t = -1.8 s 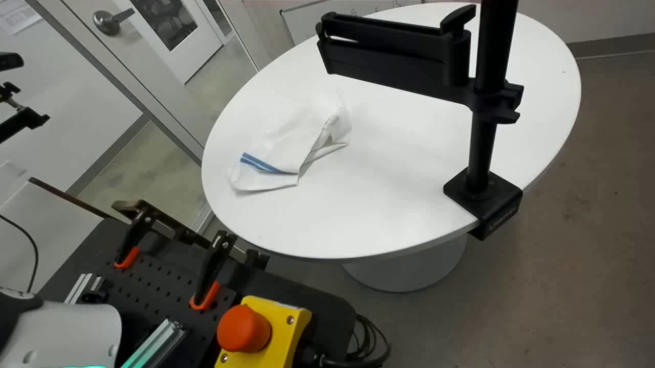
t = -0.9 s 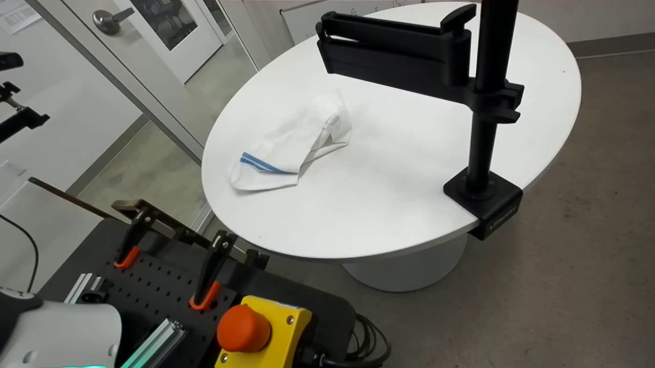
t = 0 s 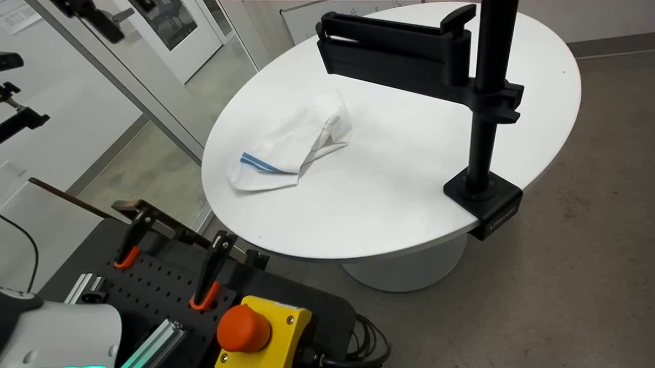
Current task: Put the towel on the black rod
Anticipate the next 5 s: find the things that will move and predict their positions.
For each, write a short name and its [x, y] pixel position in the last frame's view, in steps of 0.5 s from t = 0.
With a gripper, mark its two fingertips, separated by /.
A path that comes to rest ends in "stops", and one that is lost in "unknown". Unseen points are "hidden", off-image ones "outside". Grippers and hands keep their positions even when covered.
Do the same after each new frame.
gripper: [153, 15]/[122, 38] [228, 48]/[195, 68] [276, 70]/[247, 80] [286, 75]/[259, 83] [279, 78]/[252, 87] [282, 88]/[257, 98] [290, 104]/[266, 110] [299, 114]/[277, 120] [301, 125]/[279, 132] [302, 138]/[285, 142] [300, 140]/[296, 140]

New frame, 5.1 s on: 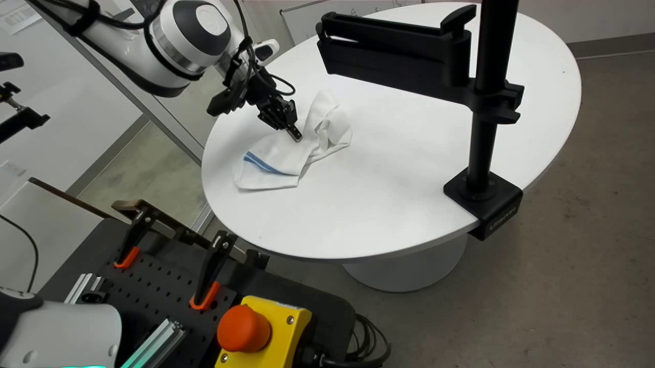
white towel with blue stripes: [295, 148] [285, 123] [276, 98] [258, 58] [237, 16] [243, 9] [271, 11] [306, 19] [334, 26] [343, 32] [351, 39]
gripper: [300, 139]/[297, 139] [299, 119]/[298, 119] [281, 78]/[279, 78] [253, 24]/[251, 26] outside outside outside outside outside outside outside

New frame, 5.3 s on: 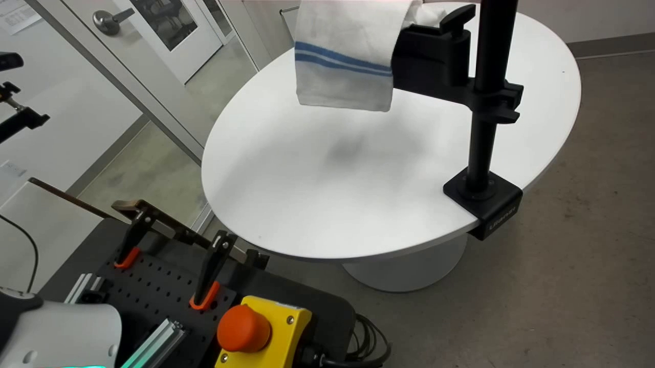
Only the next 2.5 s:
white towel with blue stripes: [354, 44] [360, 59] stops
gripper: outside outside/[345, 4] outside/[332, 3] outside outside outside

